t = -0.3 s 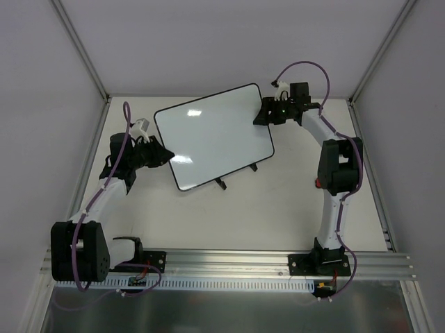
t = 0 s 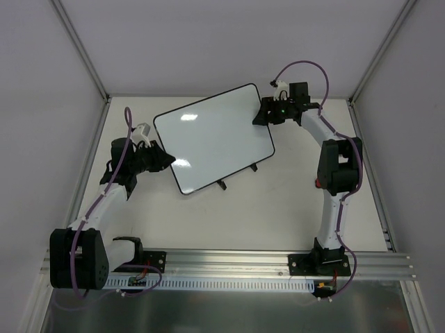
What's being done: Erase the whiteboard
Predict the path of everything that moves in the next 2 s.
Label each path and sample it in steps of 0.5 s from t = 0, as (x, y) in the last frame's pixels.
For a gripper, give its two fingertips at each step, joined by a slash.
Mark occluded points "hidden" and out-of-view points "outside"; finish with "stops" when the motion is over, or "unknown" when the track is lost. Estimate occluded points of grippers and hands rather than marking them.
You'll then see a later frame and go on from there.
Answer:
robot's left gripper: (172, 158)/(174, 158) (172, 163)/(175, 162) (169, 166)/(181, 164) (164, 164)/(182, 161) (155, 164)/(175, 160)
robot's right gripper: (253, 123)/(263, 121) (252, 122)/(262, 120) (251, 127)/(263, 123) (254, 134)/(269, 130) (289, 129)/(309, 128)

